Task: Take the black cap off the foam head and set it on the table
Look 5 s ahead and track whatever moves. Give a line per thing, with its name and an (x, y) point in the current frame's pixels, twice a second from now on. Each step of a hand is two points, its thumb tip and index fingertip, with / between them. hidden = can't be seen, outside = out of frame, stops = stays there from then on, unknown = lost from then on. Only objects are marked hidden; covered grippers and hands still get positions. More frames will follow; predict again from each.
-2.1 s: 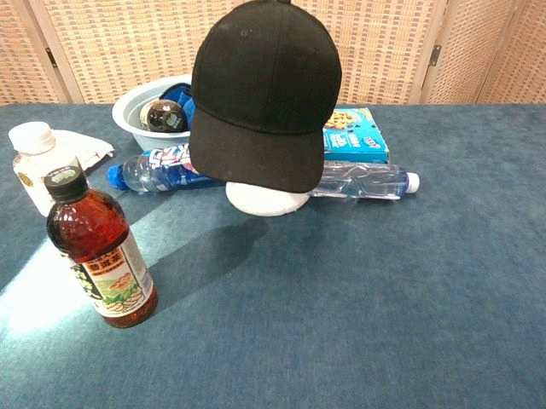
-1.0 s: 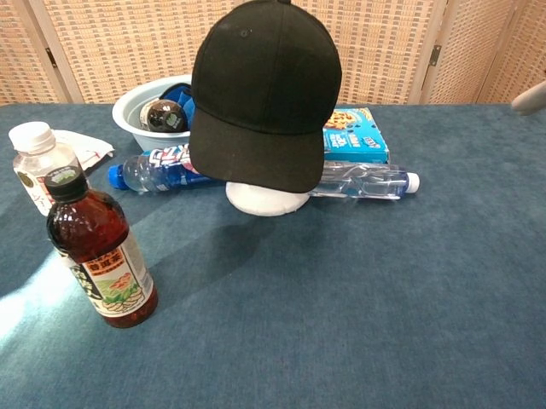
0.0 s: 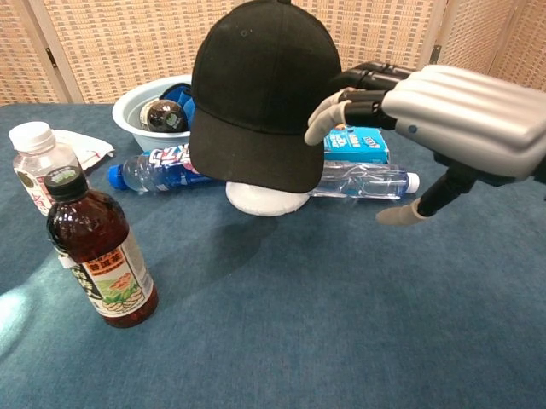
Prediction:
black baseball cap: (264, 96) (264, 96) (266, 95) (266, 94) (266, 94) (263, 91) (260, 80) (260, 63) (256, 52) (237, 44) (199, 33)
five-fingered robot hand: (377, 218)/(308, 142) (324, 226)/(258, 156) (293, 213)/(236, 151) (279, 195)/(238, 151) (274, 189)/(244, 157) (271, 171)/(250, 154) (261, 135)/(248, 126) (245, 76)/(235, 71) (229, 26)/(219, 16) (221, 0)/(213, 0) outside

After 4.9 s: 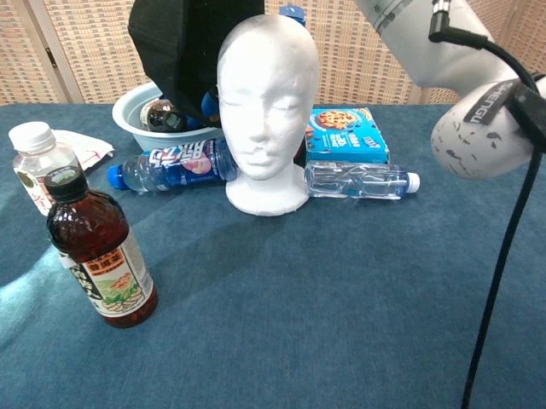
black baseball cap: (203, 38) (185, 12) hidden (344, 2) (364, 17) (382, 41) (383, 69) (404, 115) (406, 130) (410, 145) (419, 154)
five-fingered robot hand: outside outside outside outside outside outside (427, 3)/(421, 0) (452, 81)/(446, 74) (460, 143)/(453, 134) (472, 197)/(456, 147) (499, 209)/(458, 111)

